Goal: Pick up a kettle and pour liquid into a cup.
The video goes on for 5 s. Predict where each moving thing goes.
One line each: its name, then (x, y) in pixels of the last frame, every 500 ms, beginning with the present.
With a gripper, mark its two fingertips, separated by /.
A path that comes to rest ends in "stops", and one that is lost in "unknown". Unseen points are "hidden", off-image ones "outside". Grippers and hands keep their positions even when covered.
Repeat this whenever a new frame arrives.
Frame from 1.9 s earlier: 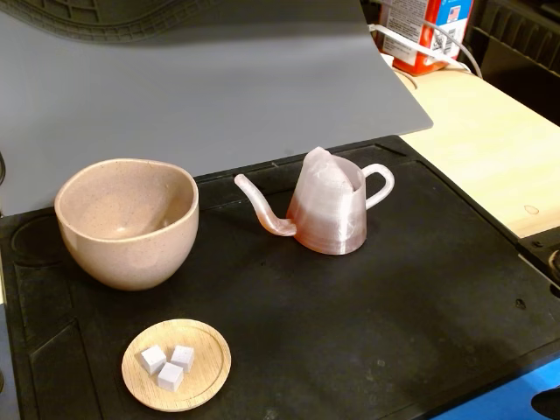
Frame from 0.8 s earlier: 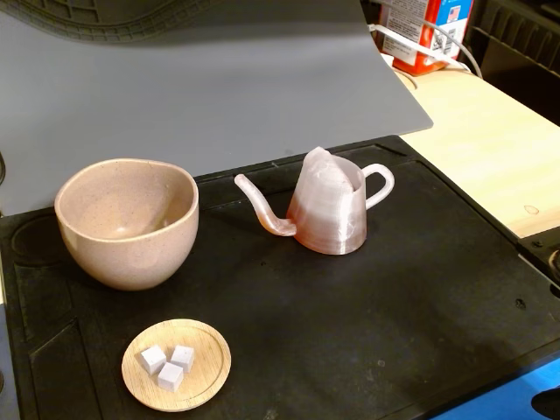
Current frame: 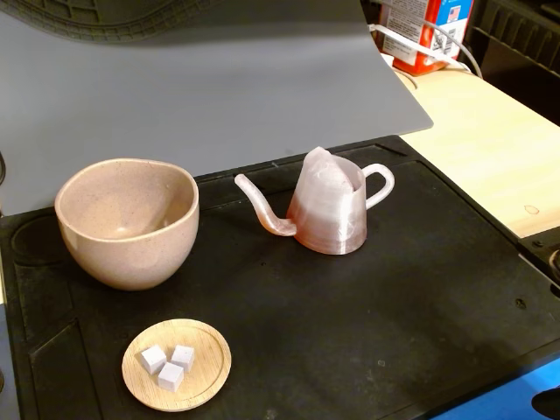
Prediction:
translucent pink kettle: (325, 203) (325, 203) (325, 203) (325, 203) (325, 203) (325, 203) (325, 203) (324, 203) (322, 199) (311, 181) (294, 141)
gripper: outside (530, 356)/(530, 356) (459, 225)/(458, 225) (431, 204)/(417, 212) (398, 205)/(373, 224) (376, 171)/(350, 189) (382, 154)/(356, 170) (372, 152)/(346, 170) (384, 139)/(381, 141) (379, 115)/(376, 116) (354, 70)/(351, 72)

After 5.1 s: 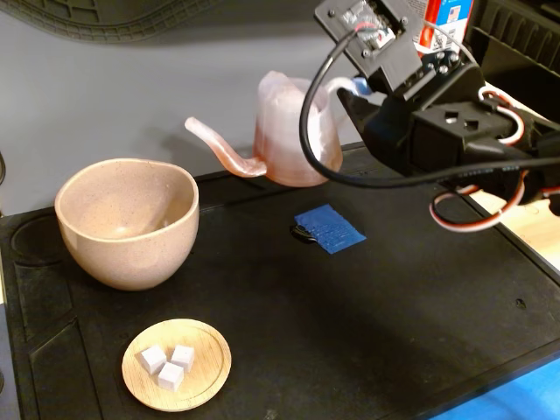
translucent pink kettle: (291, 132) (283, 115) (283, 102) (282, 95) (278, 94) (293, 121) (318, 174) (324, 191) (326, 194) stops
gripper: (351, 63)/(349, 65) (342, 33)/(339, 35) (331, 8)/(329, 11) outside outside (363, 53)/(360, 56) (367, 114)/(365, 115) (386, 138)/(384, 140) (379, 130)/(377, 132) (372, 148)/(341, 179) (417, 78)/(398, 93)

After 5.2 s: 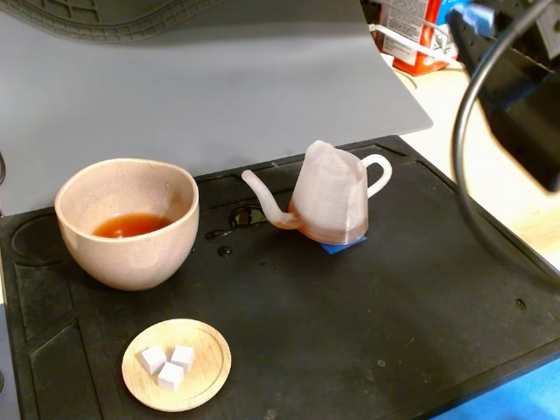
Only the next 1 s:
gripper: outside (541, 24)/(540, 24) (502, 308)/(501, 308)

